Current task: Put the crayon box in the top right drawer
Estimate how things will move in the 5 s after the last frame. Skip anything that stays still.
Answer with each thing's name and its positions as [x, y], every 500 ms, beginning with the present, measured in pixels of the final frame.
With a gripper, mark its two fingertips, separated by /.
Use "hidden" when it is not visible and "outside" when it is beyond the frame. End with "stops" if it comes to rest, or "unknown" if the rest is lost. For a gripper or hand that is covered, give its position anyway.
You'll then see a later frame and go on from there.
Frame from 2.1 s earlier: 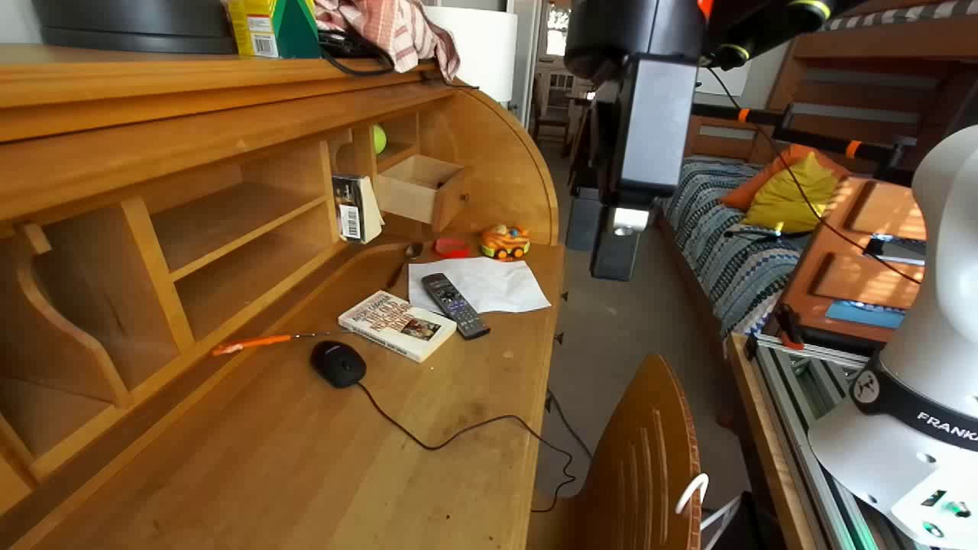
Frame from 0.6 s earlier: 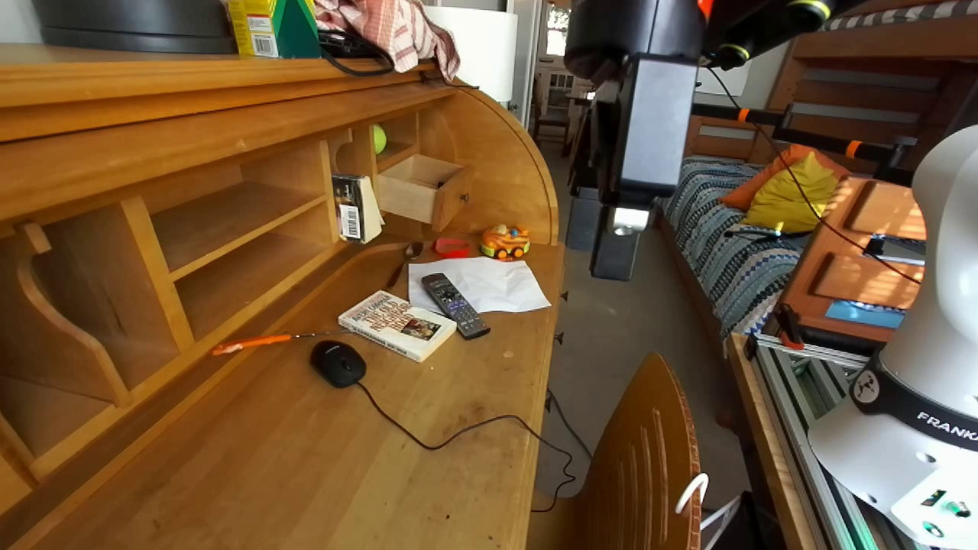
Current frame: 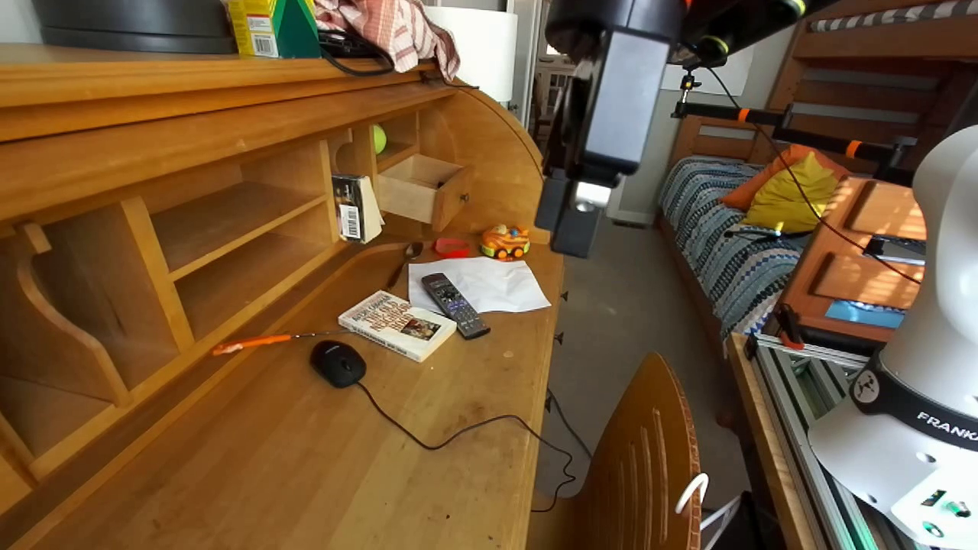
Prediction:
gripper: [549, 232]/[571, 256] [449, 86]/[442, 104] outside/[337, 14] outside outside outside outside outside outside outside outside

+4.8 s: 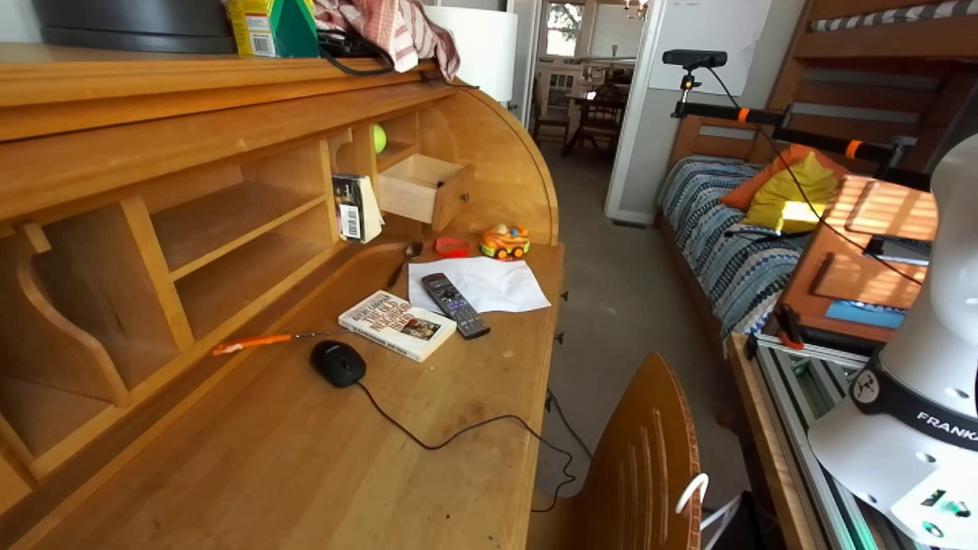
green and yellow crayon box: [272, 18] [266, 18] hidden hidden hidden [471, 16] [487, 31] [469, 41] [461, 51] [462, 59] [463, 67]
gripper: outside outside outside outside outside outside/[469, 6] outside/[465, 12] [452, 19]/[445, 43] [468, 40]/[468, 66] [469, 44]/[469, 71] [471, 69]/[472, 100]

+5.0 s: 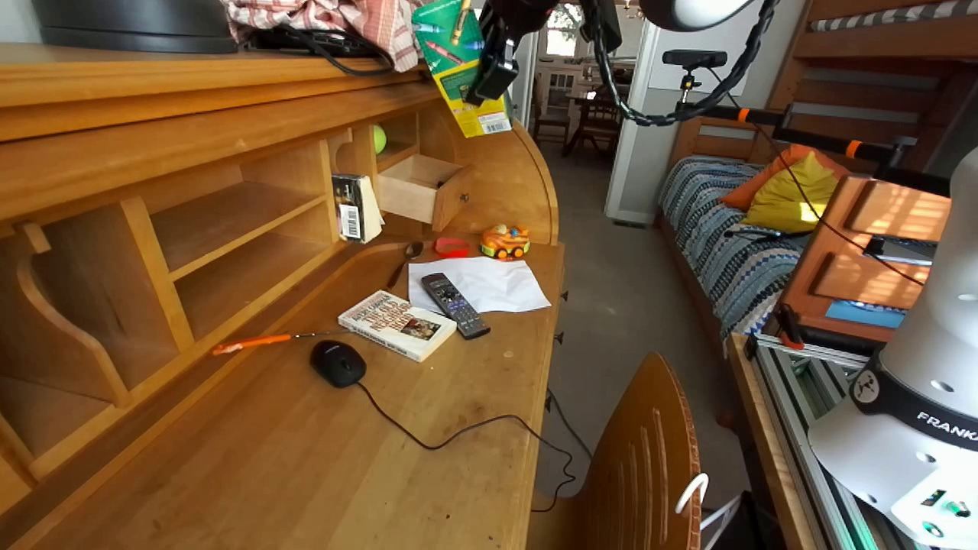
green and yellow crayon box: [463, 67] [469, 75] [476, 99] [469, 90] [467, 88] [459, 92] [455, 116] [454, 135] [447, 136] [433, 122] [434, 133]
gripper: [471, 69]/[472, 100] [477, 72]/[476, 104] [483, 100]/[482, 129] [473, 89]/[472, 120] [471, 84]/[469, 115] [461, 87]/[459, 119] [461, 110]/[458, 140] [463, 137]/[459, 164] [453, 125]/[450, 152] [439, 112]/[435, 140] [439, 127]/[435, 153]

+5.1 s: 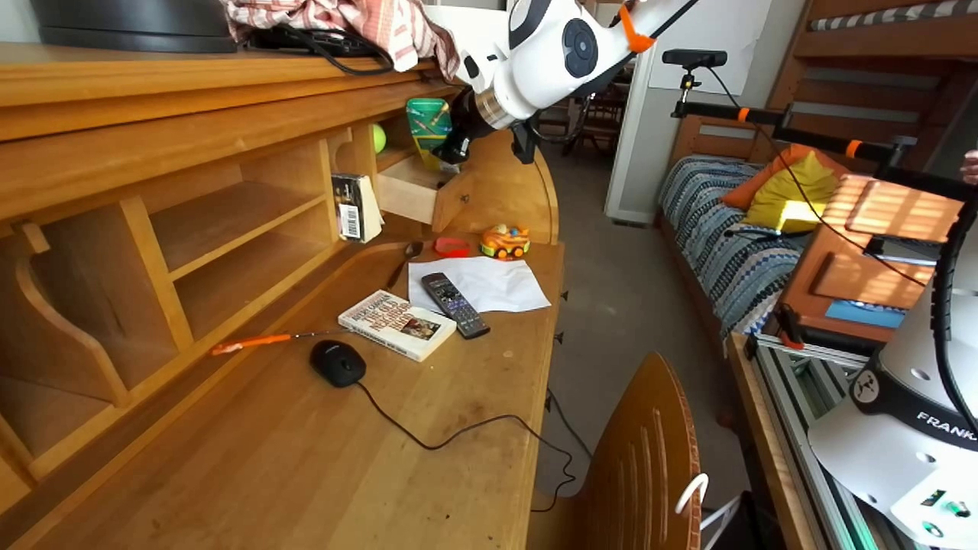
gripper: [440, 129]/[436, 153] [441, 136]/[436, 159] [440, 134]/[434, 165] [436, 119]/[427, 155] [462, 137]/[446, 167] [465, 133]/[442, 158] [484, 132]/[456, 152] [478, 134]/[449, 150] [475, 143]/[446, 158] [471, 141]/[441, 153] [466, 157]/[436, 168]

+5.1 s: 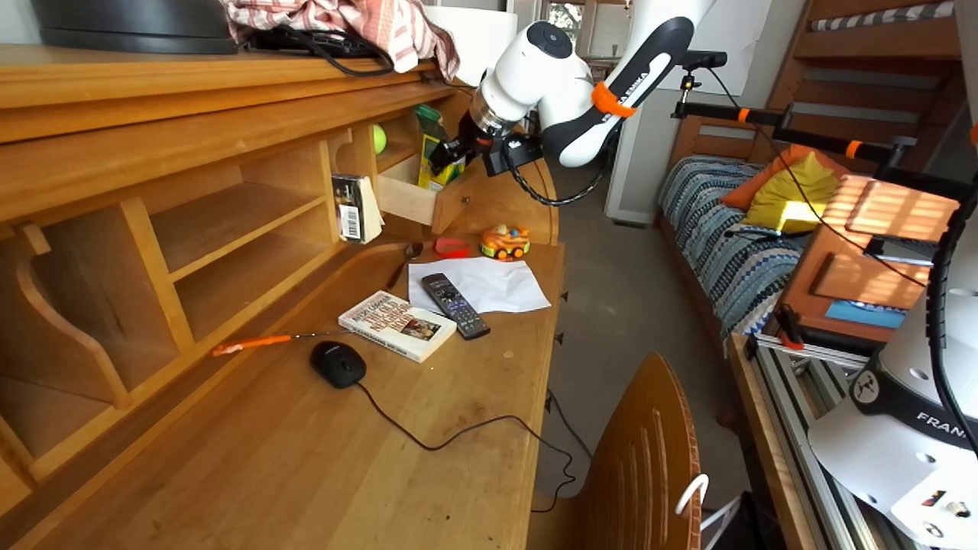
green and yellow crayon box: [440, 154] [435, 154] [431, 151] [423, 151] [428, 158] [430, 159] [432, 157] [432, 153] [431, 151] [430, 173] [430, 177]
gripper: [462, 162]/[435, 171] [450, 155]/[432, 164] [445, 152]/[433, 167] [429, 141]/[424, 162] [434, 145]/[434, 169] [440, 144]/[445, 169] [439, 140]/[444, 165] [437, 129]/[442, 155] [436, 127]/[442, 153] [437, 116]/[447, 157] [443, 118]/[446, 158]

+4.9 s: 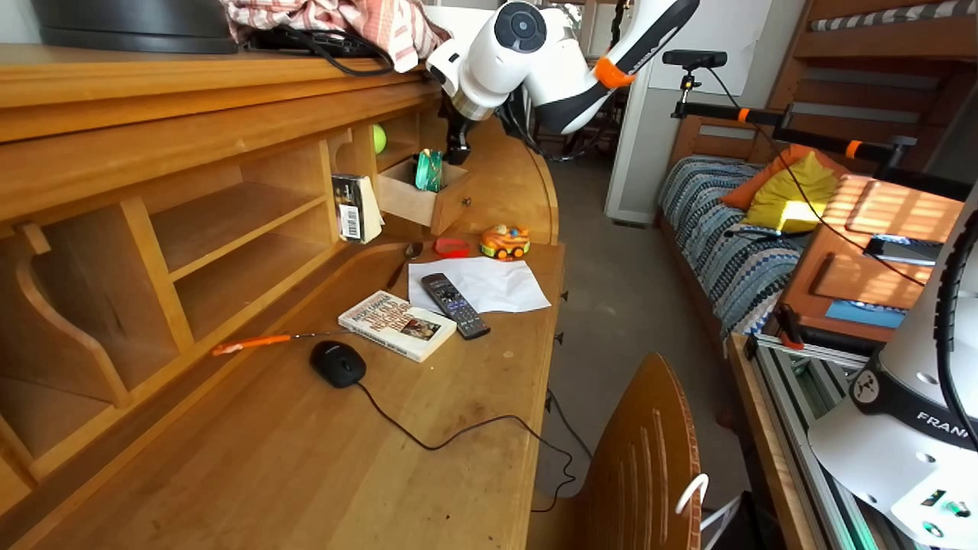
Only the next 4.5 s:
gripper: [441, 116]/[446, 157] [464, 136]/[458, 170] [473, 122]/[460, 150] [462, 149]/[455, 157] [457, 163]/[457, 164] [438, 176]/[438, 176] [416, 175]/[416, 176] [421, 174]/[421, 174] [441, 166]/[441, 167] [480, 164]/[480, 164]

